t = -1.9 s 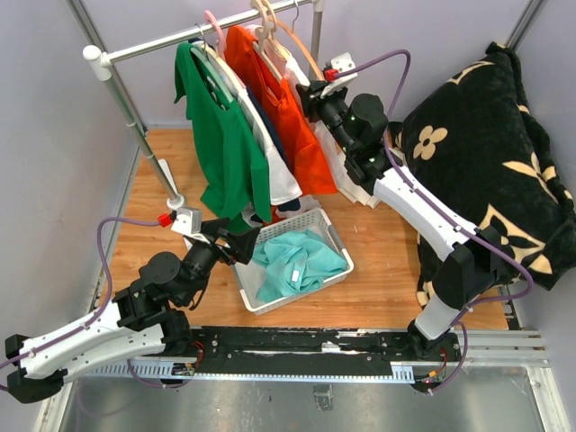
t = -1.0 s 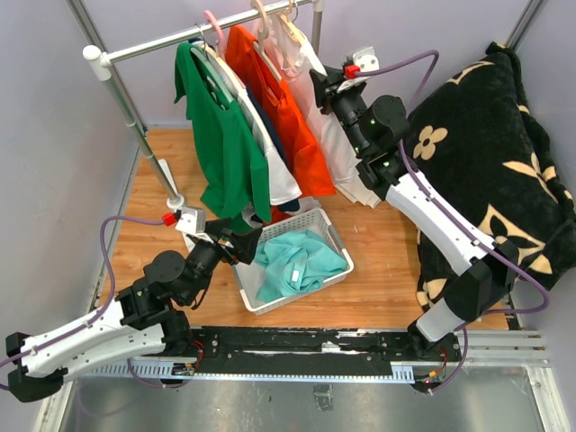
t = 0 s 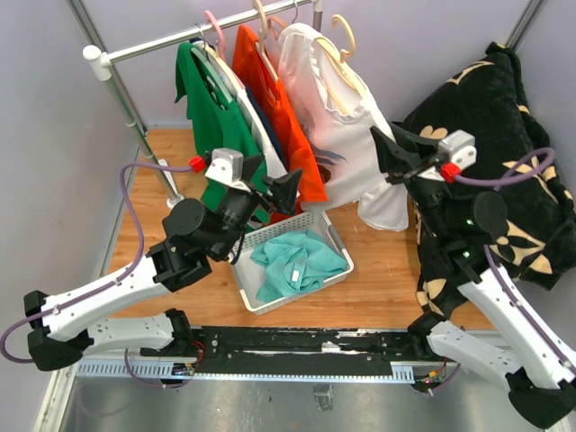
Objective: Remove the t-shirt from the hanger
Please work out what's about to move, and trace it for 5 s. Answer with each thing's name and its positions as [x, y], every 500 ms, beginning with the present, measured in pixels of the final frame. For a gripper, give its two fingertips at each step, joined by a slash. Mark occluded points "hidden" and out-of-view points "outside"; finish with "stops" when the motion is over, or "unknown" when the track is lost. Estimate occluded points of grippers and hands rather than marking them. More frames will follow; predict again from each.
white printed t-shirt: [339, 135] [352, 155] [363, 171] [363, 172] [364, 177] [364, 178] [364, 180] [363, 183] stops
thin cream plastic hanger: [336, 78] [355, 101] [370, 120] [369, 122] [369, 124] [370, 124] [368, 126] [362, 129] stops
robot's left gripper: [263, 154]/[301, 167] [290, 107]/[329, 122] [319, 83]/[357, 101] [319, 76]/[341, 85] [352, 97]/[353, 98] [360, 116]/[370, 128] [340, 97]/[361, 124] [355, 99]/[376, 127] [360, 96]/[376, 117] [363, 101]/[371, 110] [359, 101]/[369, 113]
robot's right gripper: [375, 125]/[383, 120] [412, 163]/[421, 158] [409, 173]/[418, 167] [410, 175]/[419, 169] [403, 171]/[412, 166] [399, 168]/[408, 164] [398, 169]/[407, 164] [393, 171]/[401, 166] stops

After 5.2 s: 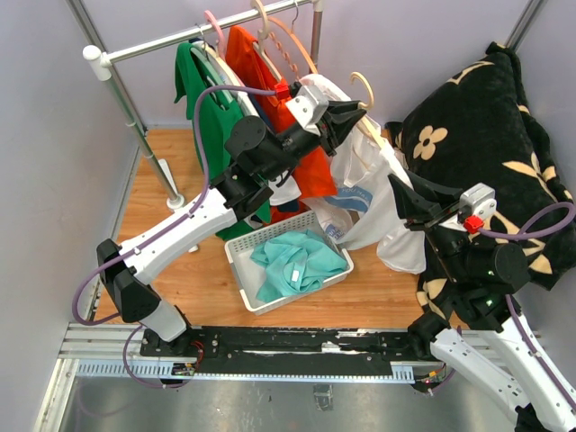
white printed t-shirt: [363, 185] [363, 184] [362, 174] [360, 159] [359, 152] [357, 153] [356, 155] [337, 149] [335, 157] [333, 164] [330, 169]
thin cream plastic hanger: [359, 129] [360, 128] [362, 114] [359, 96] [356, 88] [356, 91] [356, 94] [349, 102] [353, 125] [360, 143] [367, 148]
robot's left gripper: [361, 104]/[366, 109] [364, 104]/[367, 107] [358, 81]/[361, 84] [345, 50]/[349, 52] [338, 43]/[342, 45] [333, 42]/[337, 44] [330, 41]/[334, 43] [326, 51]/[330, 53] [333, 83]/[336, 85] [355, 102]/[358, 105] [362, 105]/[365, 107]
robot's right gripper: [390, 172]/[398, 167] [391, 172]/[400, 167] [391, 181]/[421, 164] [403, 189]/[436, 174] [409, 191]/[419, 186] [417, 199]/[418, 198] [420, 209]/[420, 209] [406, 211]/[425, 210] [426, 190]/[456, 184] [406, 176]/[439, 161] [386, 174]/[415, 160]

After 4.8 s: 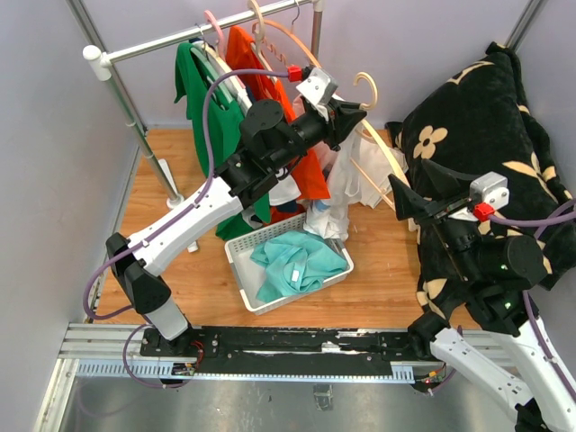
white printed t-shirt: [330, 169] [330, 167] [330, 168] [331, 168] [335, 165] [337, 162] [342, 159] [342, 158] [339, 150] [337, 143] [332, 141]
thin cream plastic hanger: [366, 149] [367, 146] [367, 146] [369, 148] [374, 143] [376, 140] [378, 137] [382, 137] [392, 136] [403, 135] [429, 137]
robot's left gripper: [362, 107]/[365, 110] [363, 104]/[366, 107] [364, 105]/[368, 108] [363, 103]/[369, 109] [347, 104]/[366, 121] [343, 119]/[363, 137] [352, 122]/[359, 127] [347, 118]/[351, 121] [343, 117]/[344, 118] [331, 65]/[332, 65] [331, 72]/[332, 72]
robot's right gripper: [390, 173]/[420, 158] [386, 175]/[410, 164] [395, 173]/[403, 169] [396, 174]/[405, 171] [400, 174]/[409, 170] [402, 173]/[411, 169] [407, 176]/[416, 172] [413, 177]/[422, 173] [414, 177]/[423, 173] [439, 187]/[449, 183] [463, 191]/[474, 188]

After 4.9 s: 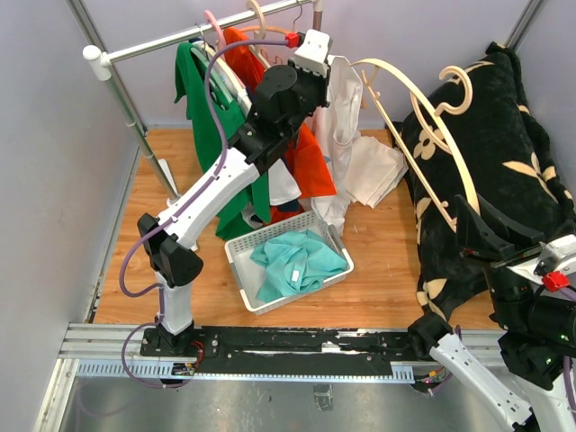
white printed t-shirt: [333, 142] [327, 135] [314, 134] [282, 141] [257, 168] [279, 198] [283, 224] [282, 248] [282, 259] [282, 264] [282, 264]
thin cream plastic hanger: [425, 137] [444, 137] [456, 137] [453, 136] [449, 135] [444, 135] [428, 134] [421, 131] [418, 130] [413, 129] [403, 127]
robot's left gripper: [328, 67]/[329, 67] [338, 69]/[339, 70] [303, 31]/[304, 32] [252, 17]/[253, 18] [231, 46]/[232, 47] [300, 109]/[301, 110] [286, 166]/[287, 167] [276, 205]/[276, 205] [288, 235]/[288, 235] [292, 249]/[293, 250] [294, 249]/[295, 250]
robot's right gripper: [459, 192]/[469, 189] [478, 187]/[488, 186] [476, 185]/[486, 184] [472, 182]/[482, 181] [470, 181]/[480, 180] [465, 181]/[475, 180] [448, 176]/[457, 175] [441, 173]/[451, 172] [438, 172]/[448, 171] [436, 171]/[445, 169] [426, 171]/[435, 169]

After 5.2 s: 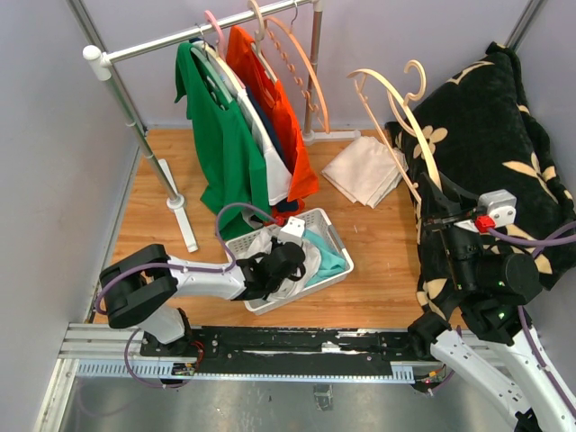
thin cream plastic hanger: [399, 126] [381, 125] [360, 108] [339, 79] [328, 61] [316, 53] [308, 51] [307, 54] [311, 59] [313, 60] [316, 60]
robot's left gripper: [294, 248]/[295, 249] [274, 237]/[299, 246] [265, 225]/[293, 236] [253, 223]/[280, 233] [247, 221]/[275, 231] [240, 220]/[267, 229] [232, 218]/[259, 226] [231, 217]/[259, 226] [231, 216]/[260, 224] [232, 211]/[266, 220] [229, 211]/[262, 219]
robot's right gripper: [423, 171]/[433, 169] [408, 167]/[417, 164] [387, 148]/[396, 144] [366, 114]/[374, 110] [355, 91]/[364, 88] [339, 78]/[347, 75] [335, 71]/[342, 68] [333, 72]/[344, 67] [339, 67]/[358, 60] [326, 75]/[346, 63] [284, 96]/[303, 84]

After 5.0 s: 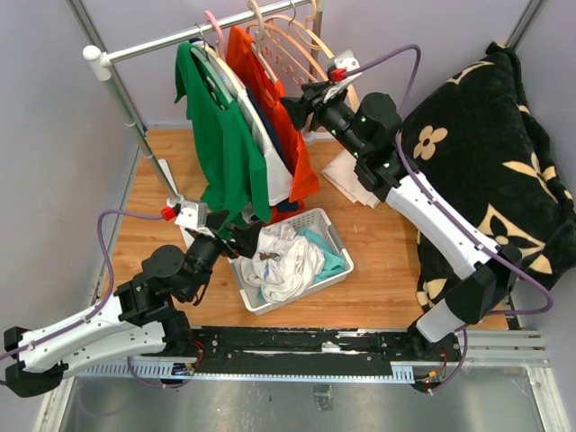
thin cream plastic hanger: [316, 60] [317, 60] [318, 60] [319, 60] [319, 60] [318, 59] [321, 60] [317, 60] [306, 60] stops
orange t-shirt: [274, 124] [274, 124] [274, 124] [275, 124] [280, 122] [284, 120] [296, 125] [320, 131] [348, 128] [364, 127] [357, 141]
thick beige hanger: [261, 54] [261, 54] [261, 54] [257, 57] [267, 56] [276, 51] [294, 59] [328, 69] [373, 69] [393, 74] [373, 90]
robot's left gripper: [229, 211]/[261, 219] [226, 211]/[258, 219] [225, 212]/[258, 220] [225, 212]/[258, 220] [226, 213]/[259, 220] [229, 212]/[262, 219] [235, 189]/[270, 197] [252, 159]/[291, 171] [275, 139]/[315, 155] [283, 117]/[324, 136] [304, 97]/[345, 119]
robot's right gripper: [282, 97]/[300, 86] [269, 99]/[286, 90] [271, 102]/[282, 97] [280, 99]/[283, 97] [292, 98]/[295, 97] [301, 95]/[304, 93] [319, 109]/[322, 108] [357, 128]/[360, 126] [406, 142]/[409, 141] [414, 149]/[417, 147] [396, 163]/[399, 161]

